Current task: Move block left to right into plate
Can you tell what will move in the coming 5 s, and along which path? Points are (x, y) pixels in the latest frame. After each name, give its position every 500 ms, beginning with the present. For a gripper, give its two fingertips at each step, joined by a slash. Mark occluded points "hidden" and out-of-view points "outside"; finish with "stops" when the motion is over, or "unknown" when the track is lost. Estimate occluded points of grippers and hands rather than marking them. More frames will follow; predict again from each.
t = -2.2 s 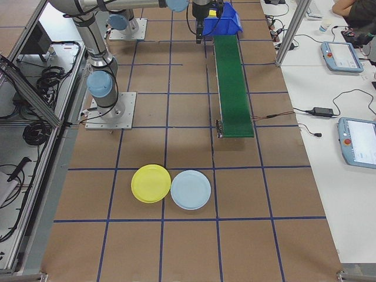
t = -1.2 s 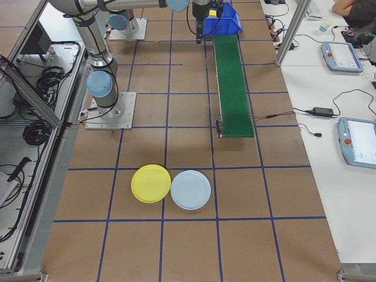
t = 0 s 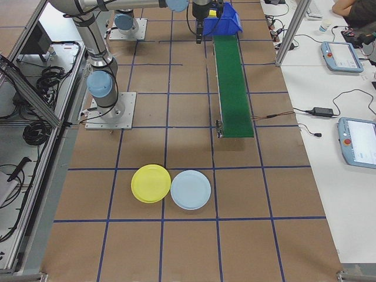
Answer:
robot's left gripper: outside/(221, 2) (213, 8)/(226, 8) (210, 15)/(223, 16) (212, 19)/(224, 19) (211, 21)/(223, 22) (213, 25)/(217, 25) (216, 16)/(219, 16) (218, 2)/(222, 2) (224, 14)/(228, 14) (222, 26)/(225, 29) (221, 30)/(224, 36)

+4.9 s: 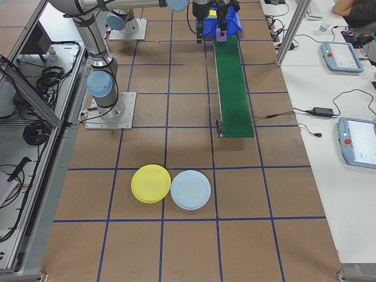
purple block: (222, 35) (222, 40) (222, 44) (223, 47) (223, 50) (223, 53) (224, 57) (225, 61) (225, 65) (225, 69) (226, 72)
yellow block: (211, 12) (211, 12) (211, 12) (211, 12) (211, 12) (211, 12) (211, 12) (213, 12) (221, 12) (229, 11) (229, 25)
robot's left gripper: (221, 30)/(224, 36) (224, 27)/(226, 33) (218, 10)/(223, 18) (208, 1)/(219, 6) (210, 8)/(223, 8) (209, 10)/(221, 11) (208, 13)/(220, 15) (210, 18)/(214, 19) (217, 10)/(220, 11) (228, 5)/(230, 5) (229, 28)/(232, 29)

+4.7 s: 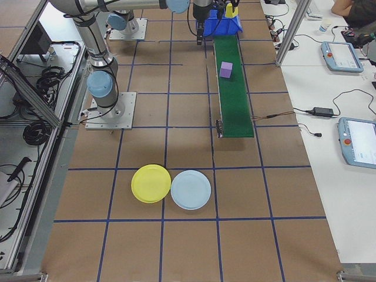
purple block: (226, 70) (226, 74) (227, 78) (228, 83) (228, 87) (229, 92) (229, 96) (230, 101) (231, 107) (231, 110) (230, 114)
yellow block: (231, 11) (228, 32) hidden hidden hidden hidden hidden (226, 59) hidden hidden hidden
robot's left gripper: (230, 11)/(232, 11) (226, 34)/(230, 35) (217, 38)/(230, 41) (220, 31)/(233, 33) (221, 15)/(233, 17) outside/(227, 5) outside/(211, 1) outside/(207, 2) outside/(206, 4) stops
robot's right gripper: (200, 32)/(200, 44) (202, 37)/(201, 49) (208, 49)/(205, 61) (212, 54)/(209, 67) (219, 66)/(217, 80) (227, 76)/(226, 90) (228, 81)/(227, 94) (230, 86)/(230, 99) (228, 97)/(227, 109) (228, 105)/(228, 117) (232, 112)/(232, 116)

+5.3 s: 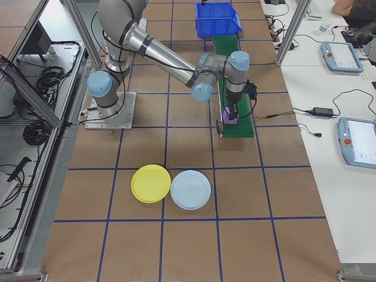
purple block: (230, 116) (215, 133) (200, 150) (189, 166) (186, 180) (185, 186) (183, 190) stops
yellow block: hidden hidden hidden (229, 82) (230, 86) (230, 90) (231, 95) (231, 101) (232, 107) (233, 111) (233, 115)
robot's right gripper: (231, 114)/(231, 117) (215, 128)/(215, 132) (195, 146)/(195, 149) (189, 168)/(189, 172) (187, 176)/(186, 186) (188, 173)/(186, 192) (191, 169)/(189, 187) (213, 138)/(213, 154) (223, 114)/(224, 129) (231, 101)/(230, 115) (239, 107)/(236, 121)

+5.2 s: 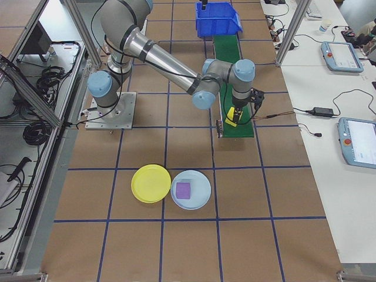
yellow block: (233, 116) (235, 120) (218, 126) (199, 133) (181, 143) (164, 158) (152, 169) (146, 177) (140, 184) stops
robot's right gripper: (240, 108)/(236, 122) (235, 117)/(234, 120) (231, 117)/(231, 120) (204, 124)/(204, 127) (177, 141)/(176, 145) (158, 155)/(158, 160) (153, 161)/(151, 172) (149, 162)/(147, 181) (148, 163)/(145, 182) (162, 151)/(160, 169) (190, 121)/(190, 136)

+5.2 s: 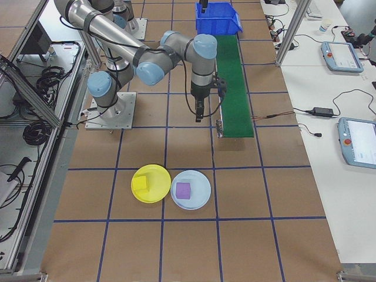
robot's left gripper: (202, 4)/(204, 13) (203, 3)/(205, 12) (203, 1)/(205, 10) outside/(205, 8) outside/(206, 2) stops
robot's right gripper: (198, 107)/(199, 121) (205, 72)/(206, 85) (197, 39)/(197, 52) (204, 36)/(203, 49) stops

